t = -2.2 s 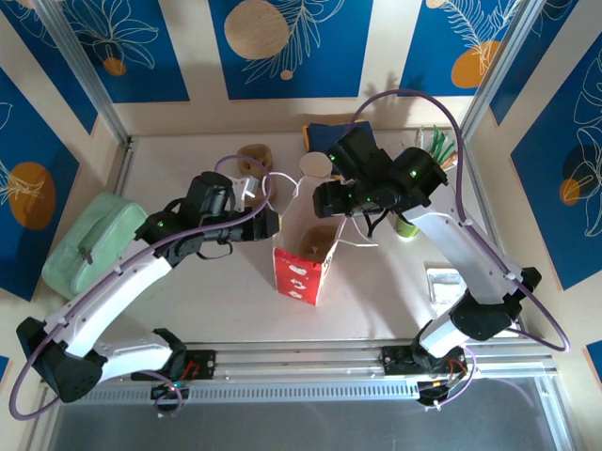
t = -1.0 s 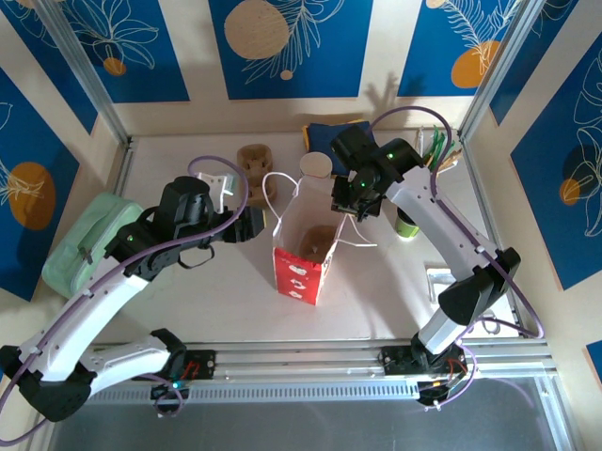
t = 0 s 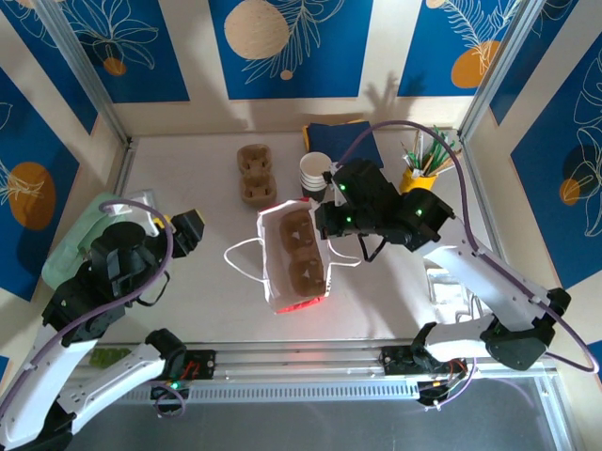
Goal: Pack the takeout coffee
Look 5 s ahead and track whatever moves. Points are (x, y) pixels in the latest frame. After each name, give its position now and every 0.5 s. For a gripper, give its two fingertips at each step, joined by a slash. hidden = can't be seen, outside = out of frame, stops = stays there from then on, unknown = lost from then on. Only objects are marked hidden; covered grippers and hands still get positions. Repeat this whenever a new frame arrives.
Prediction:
red and white paper bag: (293, 256) (290, 262) (287, 242) (284, 250) (285, 251) stops
brown pulp cup carrier: (302, 253) (295, 253) (298, 253) (291, 264) (289, 266) (289, 266) (289, 266) hidden hidden hidden hidden
robot's left gripper: (170, 216)/(197, 210) (173, 217)/(200, 211) (226, 198)/(245, 197) (281, 219)/(294, 221) (293, 244)/(302, 246) (296, 257)/(301, 258) (298, 260)/(300, 260) (299, 264)/(301, 265) (299, 269)/(301, 269) (302, 270)/(303, 270) (302, 273)/(303, 273)

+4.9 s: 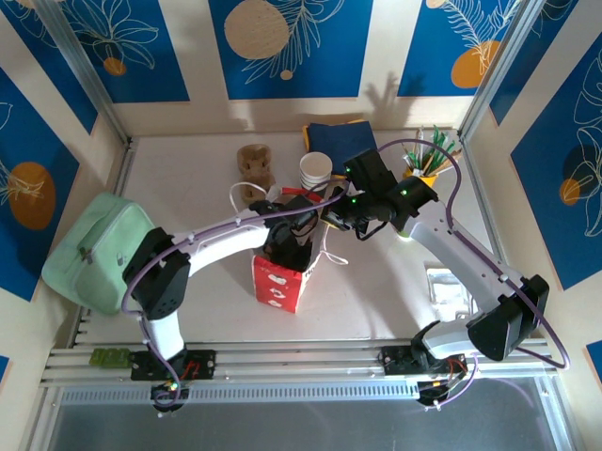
red and white paper bag: (289, 250) (290, 250) (292, 250) (293, 250) (292, 251) (287, 251) (285, 253) (288, 254) (291, 260) (295, 266) (295, 267)
robot's left gripper: (303, 274)/(304, 274) (302, 276)/(303, 276) (308, 278)/(309, 278) (311, 279)/(311, 280) (311, 280)/(312, 280) (304, 274)/(304, 274) (300, 262)/(302, 263) (299, 250)/(303, 250) (236, 211)/(251, 210) (183, 222)/(204, 218) (183, 224)/(205, 219)

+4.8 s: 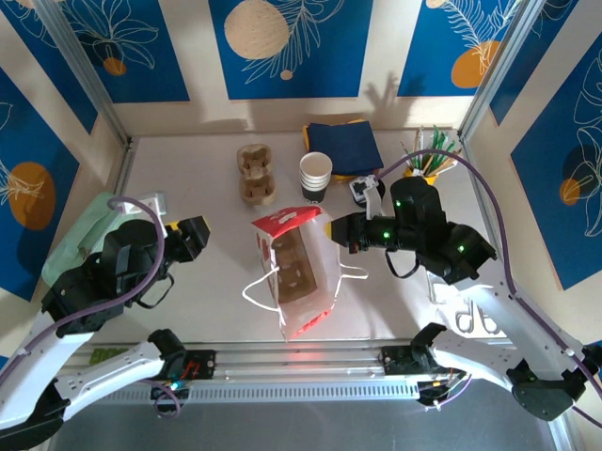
red and white paper bag: (297, 270) (293, 262) (296, 246) (301, 238) (305, 231) stops
brown pulp cup carrier: (293, 264) (287, 263) (299, 259) (300, 255) (303, 249) stops
robot's left gripper: (182, 223)/(203, 218) (186, 224)/(209, 220) (188, 225)/(211, 220) (188, 225)/(211, 221) (187, 226)/(211, 221) (187, 230)/(210, 225) (179, 239)/(212, 233) (237, 247)/(266, 254) (263, 244)/(285, 258) (238, 236)/(266, 250) (211, 230)/(245, 237)
robot's right gripper: (326, 227)/(327, 227) (317, 220)/(317, 220) (324, 207)/(324, 207) (330, 197)/(330, 198) (330, 189)/(334, 192) (349, 172)/(370, 182) (399, 195)/(429, 211) (417, 204)/(449, 223) (419, 205)/(452, 224) (411, 208)/(445, 223) (409, 204)/(442, 215)

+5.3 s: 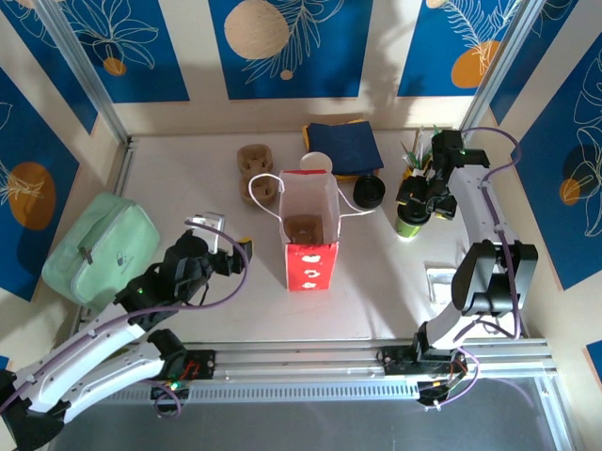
green coffee cup with black lid: (411, 219) (411, 219) (411, 219) (411, 219) (411, 219) (411, 220) (412, 221) (412, 221) (411, 223) (407, 227) (401, 230)
robot's right gripper: (406, 204)/(436, 214) (403, 204)/(432, 213) (407, 206)/(434, 214) (405, 204)/(433, 212) (405, 206)/(430, 214) (405, 207)/(430, 214) (404, 209)/(430, 215) (404, 211)/(430, 217) (403, 213)/(429, 217) (404, 213)/(427, 216) (396, 219)/(420, 224)

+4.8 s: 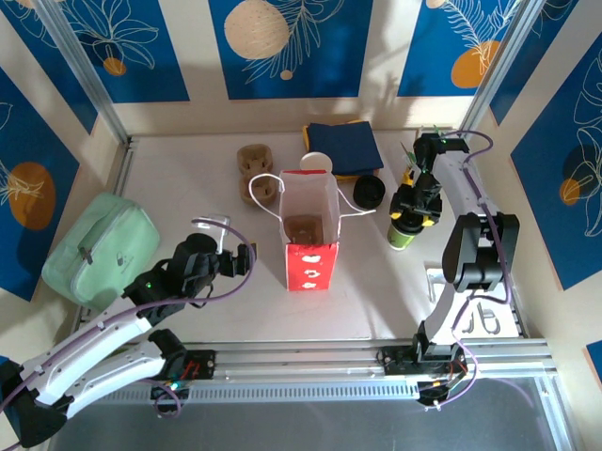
green coffee cup with black lid: (404, 229) (396, 231) (388, 226) (391, 196) (365, 180) (335, 192) (318, 209) (316, 218) (313, 228) (312, 236) (315, 241)
robot's left gripper: (216, 237)/(250, 243) (219, 237)/(252, 244) (235, 237)/(265, 246) (241, 239)/(269, 249) (246, 241)/(274, 250) (257, 245)/(284, 257) (265, 247)/(290, 260) (263, 246)/(288, 261) (262, 247)/(287, 262) stops
robot's right gripper: (399, 219)/(422, 223) (390, 224)/(414, 228) (382, 220)/(408, 221) (388, 193)/(415, 195) (360, 176)/(387, 177) (323, 190)/(350, 187) (309, 211)/(335, 206) (300, 225)/(325, 219) (302, 229)/(326, 224) (303, 234)/(326, 229) (308, 243)/(331, 237)

